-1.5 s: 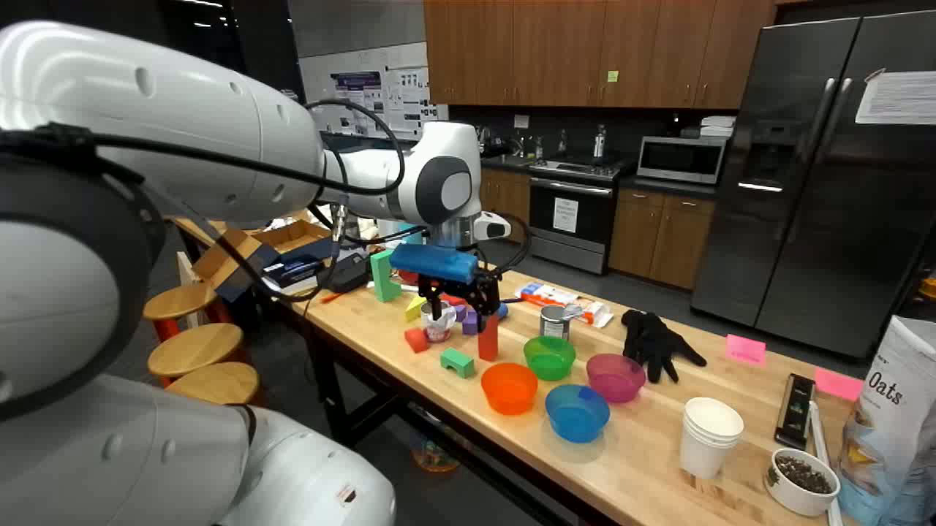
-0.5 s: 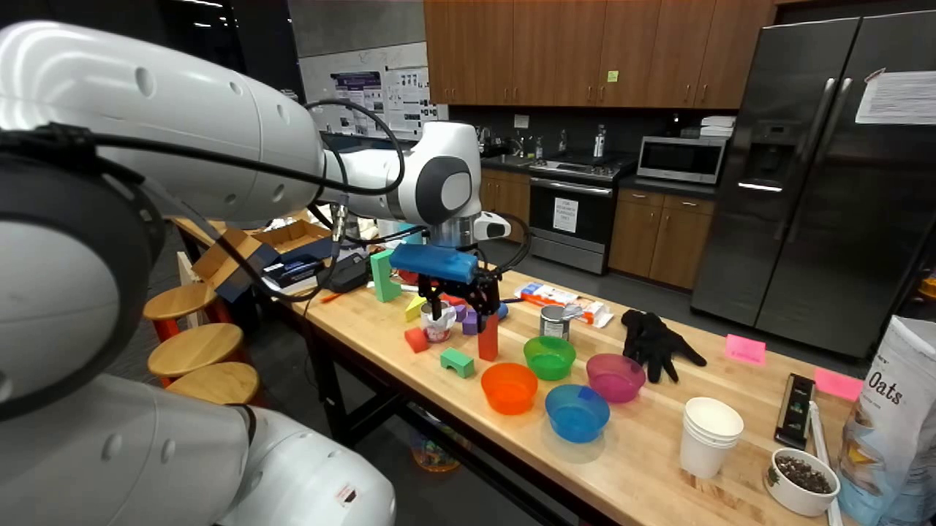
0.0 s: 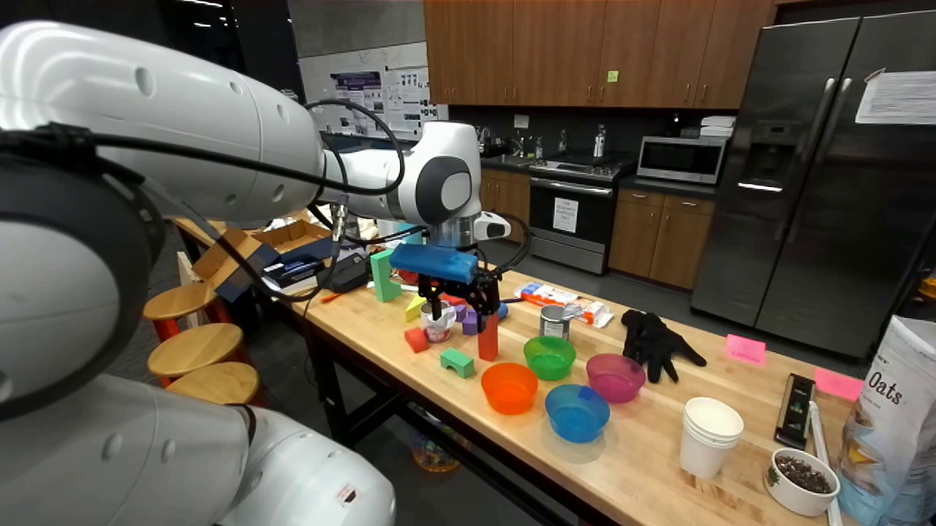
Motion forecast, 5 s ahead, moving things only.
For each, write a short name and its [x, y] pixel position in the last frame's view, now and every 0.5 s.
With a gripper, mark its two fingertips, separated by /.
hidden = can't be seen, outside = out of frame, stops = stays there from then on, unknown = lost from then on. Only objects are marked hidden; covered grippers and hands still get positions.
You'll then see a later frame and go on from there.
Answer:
gripper: [481, 332]/[441, 321] [481, 332]/[441, 321] [483, 330]/[442, 319] [483, 330]/[442, 319] [483, 330]/[442, 319] [483, 330]/[442, 319] [483, 330]/[442, 319] [539, 311]/[493, 311] [617, 241]/[566, 262] [651, 194]/[601, 225] [659, 151]/[615, 189]

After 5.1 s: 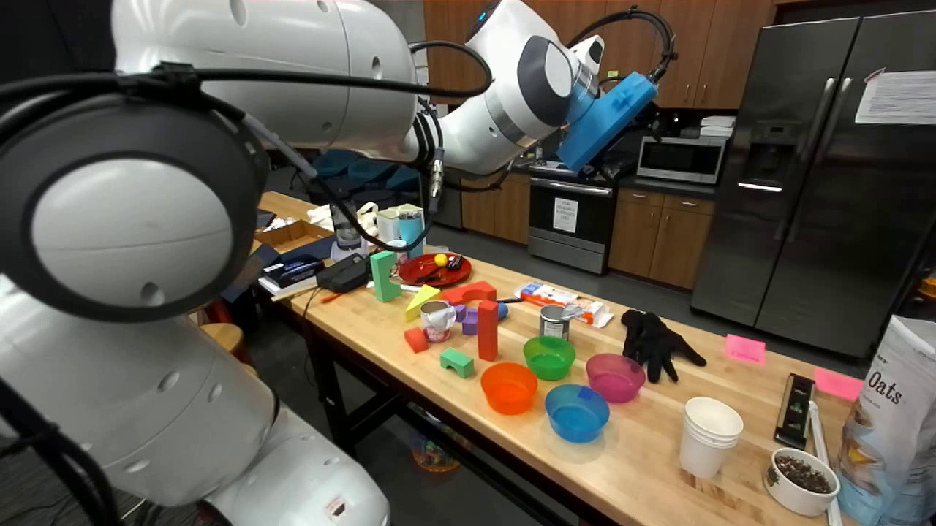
gripper: [659, 141]/[616, 179] [651, 147]/[608, 179] [607, 170]/[569, 191] [584, 191]/[548, 205] [582, 215]/[549, 227] [578, 220]/[546, 230] [582, 225]/[551, 235] [583, 227]/[553, 238] [572, 240]/[549, 249] [549, 250]/[533, 256] [534, 262]/[522, 266]

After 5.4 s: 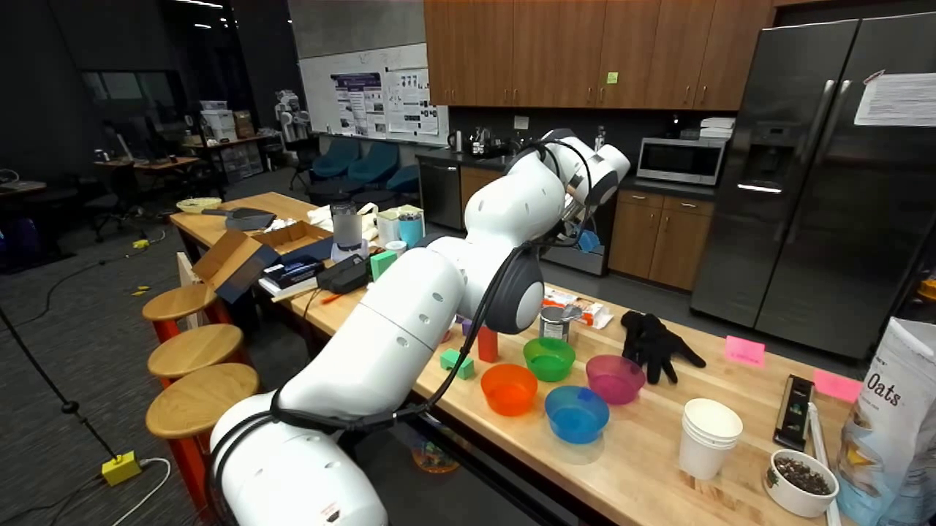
gripper: [525, 265]/[515, 269] [526, 254]/[513, 257] [513, 228]/[497, 230] [486, 217]/[468, 217] [477, 226]/[458, 224] [481, 241]/[460, 236] [475, 248]/[453, 238] [456, 245]/[434, 231] [438, 255]/[418, 236] [436, 258]/[417, 237] [438, 283]/[423, 254]

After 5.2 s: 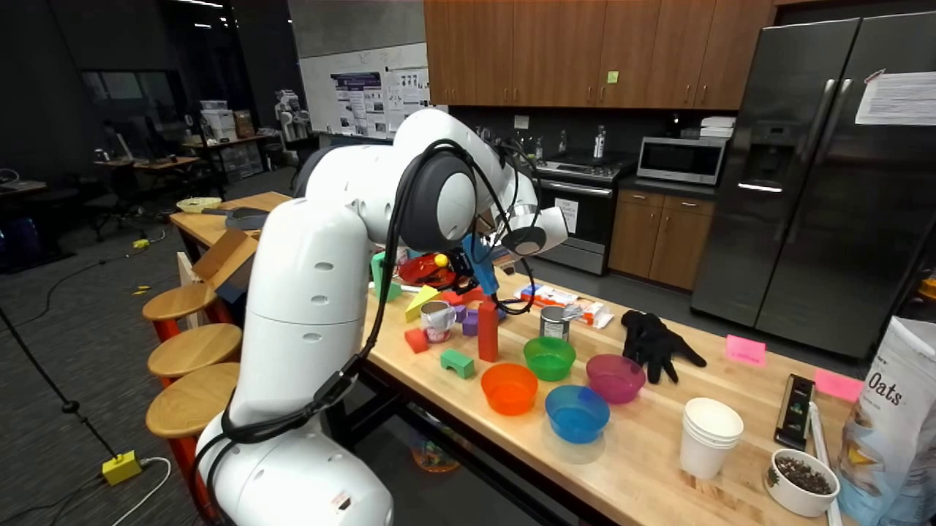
gripper: [437, 289]/[423, 258] [426, 293]/[420, 259] [411, 288]/[416, 255] [407, 294]/[418, 263] [405, 304]/[423, 277] [405, 308]/[431, 291] [395, 313]/[427, 310] [379, 305]/[410, 317] [380, 301]/[409, 317] [406, 304]/[429, 328] [441, 318]/[456, 349]

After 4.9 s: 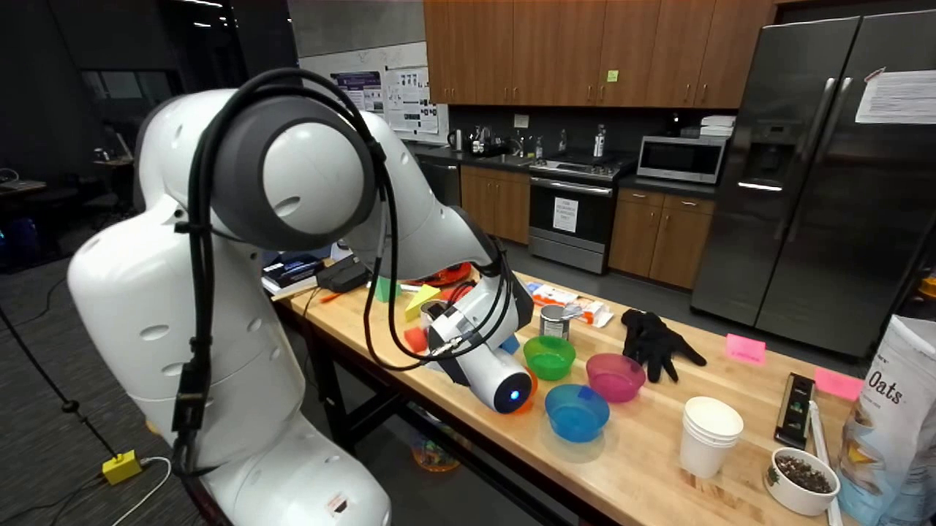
orange bowl: [509, 387] [517, 391] [519, 392] [519, 392] [521, 392] [523, 392] [528, 394] [531, 396] [532, 395] [533, 394] [548, 394]
blue bowl: [576, 413] [576, 413] [576, 413] [577, 413] [578, 413] [580, 414] [586, 416] [590, 418] [591, 418] [592, 418] [604, 423]
gripper: [431, 314]/[448, 343] [462, 322]/[472, 356] [476, 326]/[482, 363] [476, 326]/[483, 363] [476, 326]/[482, 363] [485, 336]/[490, 375] [490, 349]/[496, 390] [490, 350]/[496, 391] [491, 348]/[497, 388] [493, 346]/[499, 386] [500, 343]/[508, 383]

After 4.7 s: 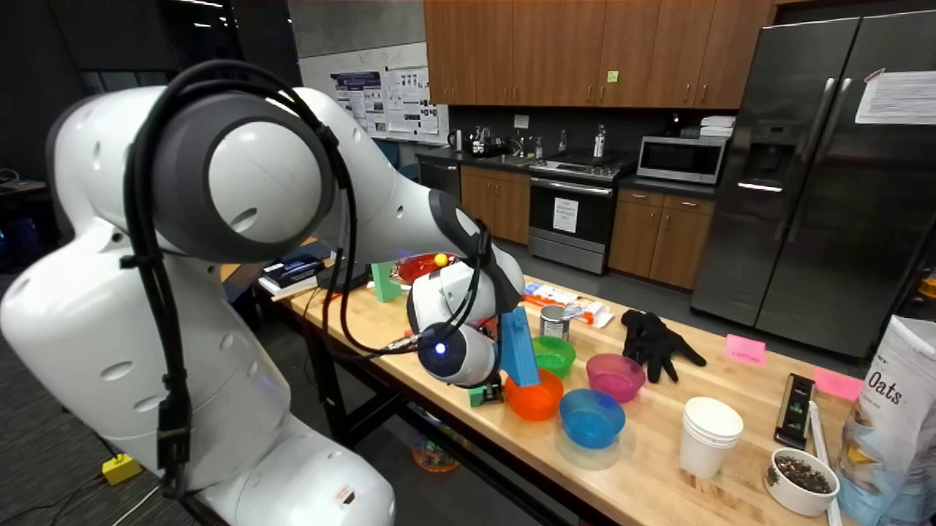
orange bowl: [534, 394] [555, 393] stops
blue bowl: [592, 418] [611, 425] stops
long red block: [487, 332] [487, 332] [487, 332] [487, 332] [487, 332] [487, 332] [481, 335] [467, 344] [452, 353] [445, 358] [445, 358]
gripper: [493, 346]/[500, 386] [510, 336]/[520, 376] [523, 309]/[539, 347] [520, 311]/[536, 348] [522, 295]/[542, 329] [497, 255]/[523, 282] [474, 272]/[499, 296] [485, 300]/[507, 325] stops

